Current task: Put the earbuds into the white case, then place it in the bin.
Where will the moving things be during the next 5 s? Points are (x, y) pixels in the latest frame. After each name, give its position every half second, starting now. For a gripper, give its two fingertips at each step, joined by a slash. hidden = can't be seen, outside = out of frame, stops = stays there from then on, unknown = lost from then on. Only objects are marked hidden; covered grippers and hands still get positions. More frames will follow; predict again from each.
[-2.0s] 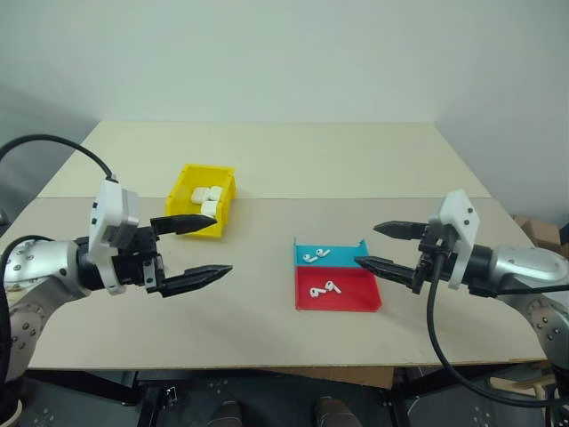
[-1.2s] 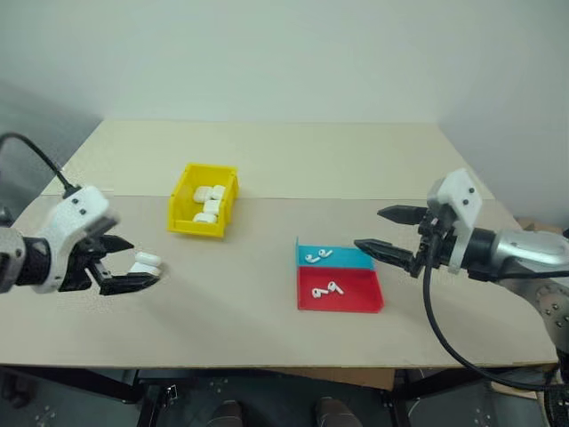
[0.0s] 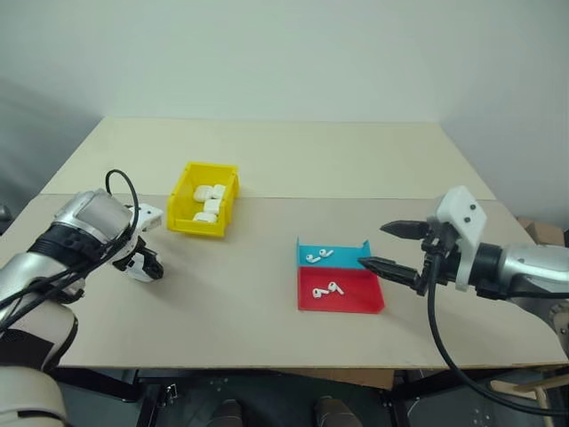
white earbud charging case: (145, 266) (145, 266) (168, 237) (198, 200) (245, 219) (256, 239) (255, 242) (257, 237) (265, 219) (281, 205) (279, 207)
white earbud: (319, 293) (319, 293) (319, 293) (319, 293) (319, 293) (319, 293) hidden (312, 255) (334, 165) (287, 180) (286, 191)
left gripper: (148, 254)/(160, 276) (151, 254)/(162, 276) (172, 228)/(186, 249) (201, 194)/(218, 213) (253, 210)/(262, 241) (270, 226)/(271, 265) (269, 228)/(271, 269) (271, 222)/(272, 263) (273, 206)/(279, 244) (288, 196)/(296, 229) (286, 197)/(294, 231)
right gripper: (380, 228)/(357, 260) (382, 229)/(359, 261) (379, 233)/(358, 266) (374, 237)/(358, 273) (336, 262)/(329, 286) (320, 281)/(317, 295) (318, 288)/(317, 296) (309, 254)/(308, 260) (335, 158)/(325, 162) (289, 171)/(279, 178) (288, 181)/(277, 189)

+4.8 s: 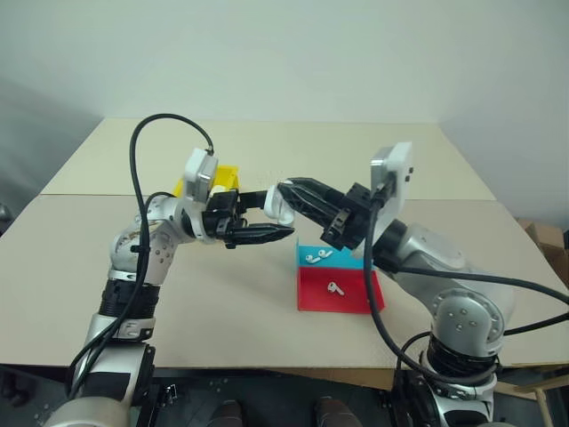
white earbud charging case: (279, 206) (279, 208) (267, 210) (248, 215) (243, 221) (240, 222) (239, 223) (238, 222) (238, 220) (266, 204) (285, 196)
white earbud: (285, 188) (286, 196) (275, 202) (256, 209) (251, 215) (248, 215) (248, 216) (247, 215) (247, 213) (273, 197) (292, 190)
white earbud: (325, 254) (325, 254) (325, 254) (325, 254) (325, 254) (325, 254) (325, 254) (324, 252) (324, 248) (322, 186) (306, 186)
left gripper: (286, 197)/(294, 230) (286, 199)/(294, 233) (274, 200)/(281, 234) (255, 204)/(263, 240) (251, 210)/(259, 247) (249, 210)/(257, 247) (248, 211)/(256, 248) (248, 210)/(256, 247) (248, 207)/(256, 245) (275, 194)/(285, 226) (293, 188)/(302, 219)
right gripper: (287, 179)/(277, 185) (290, 184)/(277, 194) (312, 182)/(297, 198) (329, 199)/(322, 222) (317, 236)/(321, 253) (318, 247)/(321, 256) (317, 249)/(320, 257) (318, 247)/(320, 255) (318, 244)/(319, 251) (323, 175)/(320, 183) (308, 172)/(305, 177)

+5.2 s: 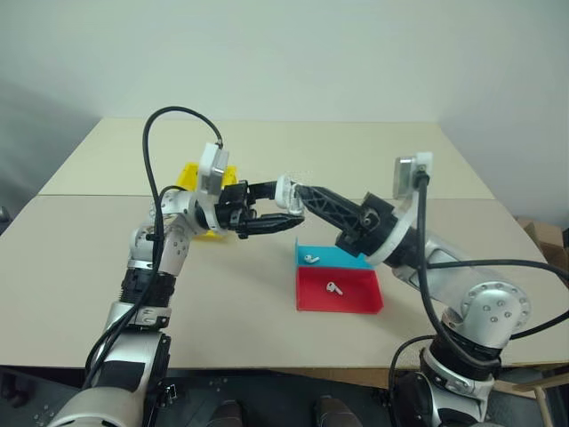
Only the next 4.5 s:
white earbud charging case: (289, 196) (288, 196) (287, 197) (287, 197) (287, 195) (311, 220) (303, 212) (270, 200) (233, 200) (203, 204)
white earbud: (296, 189) (295, 189) (294, 189) (295, 189) (293, 189) (317, 214) hidden hidden hidden hidden
white earbud: (298, 199) (295, 200) (293, 202) (293, 206) (293, 204) (317, 229) hidden hidden hidden hidden
left gripper: (295, 187)/(304, 219) (294, 188)/(303, 219) (293, 189)/(302, 220) (293, 189)/(302, 221) (293, 186)/(301, 217) (318, 212)/(323, 241) (307, 201)/(313, 229) (269, 183)/(286, 209) (228, 175)/(254, 198) (200, 190)/(227, 222)
right gripper: (299, 186)/(295, 190) (294, 188)/(290, 192) (293, 188)/(289, 192) (297, 192)/(289, 197) (308, 208)/(294, 222) (298, 187)/(296, 189) (305, 206)/(303, 209) (320, 205)/(318, 208) (333, 217)/(331, 220) (352, 244)/(350, 246)

